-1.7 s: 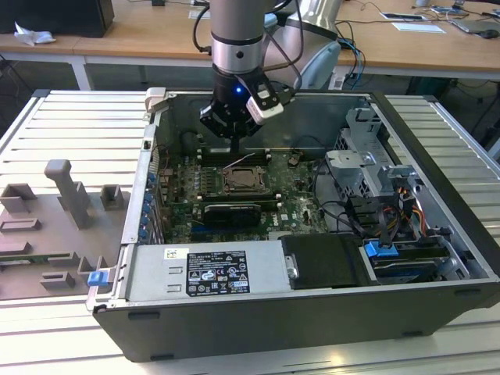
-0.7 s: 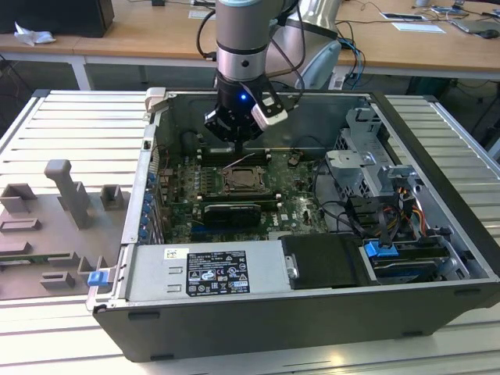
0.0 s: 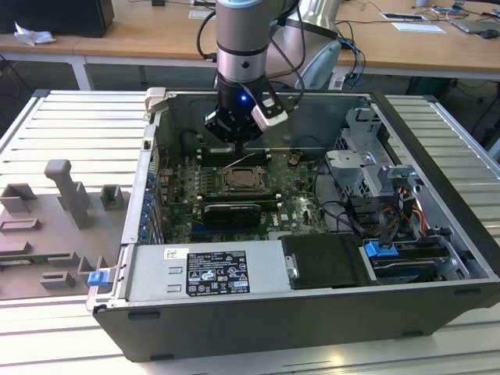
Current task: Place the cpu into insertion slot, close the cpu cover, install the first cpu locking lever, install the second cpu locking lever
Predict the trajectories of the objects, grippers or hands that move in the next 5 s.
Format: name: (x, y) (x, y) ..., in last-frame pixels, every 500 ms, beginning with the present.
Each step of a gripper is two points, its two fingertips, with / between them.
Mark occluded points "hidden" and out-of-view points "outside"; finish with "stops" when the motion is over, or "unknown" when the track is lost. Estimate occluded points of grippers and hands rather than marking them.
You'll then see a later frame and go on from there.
gripper: (239, 157)/(238, 157) (239, 157)/(238, 157) (239, 157)/(239, 157) (241, 157)/(240, 157) (243, 157)/(243, 157) (245, 158)/(245, 158) (247, 159)/(247, 159) (250, 164)/(249, 164) stops

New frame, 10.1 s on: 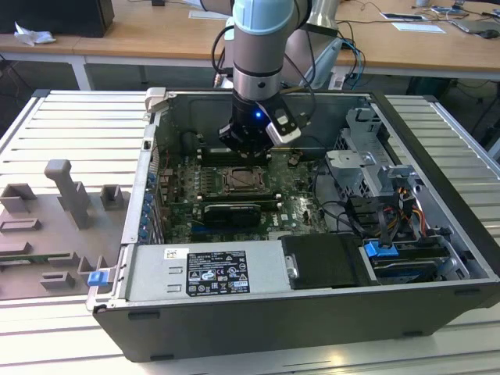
gripper: (250, 166)/(250, 166) (250, 167)/(250, 167) (250, 165)/(250, 165) (251, 158)/(251, 158) (251, 156)/(251, 156) (252, 161)/(252, 161) (253, 168)/(252, 168) (253, 178)/(252, 178) (253, 184)/(253, 184) (245, 188)/(244, 188) (235, 193)/(235, 193)

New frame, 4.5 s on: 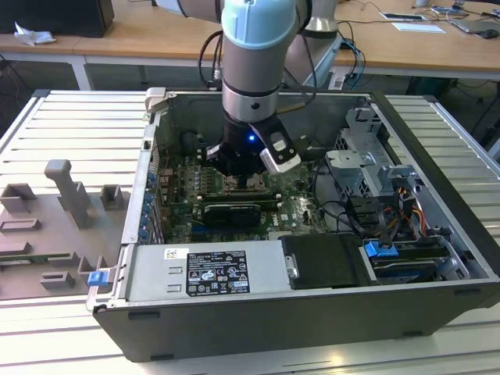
metal cpu locking lever: (242, 182) (242, 184) (241, 186) (241, 188) (241, 190) stops
gripper: (245, 188)/(244, 188) (235, 193)/(235, 193) (231, 194)/(231, 194) (228, 194)/(228, 194) (225, 194)/(225, 194) stops

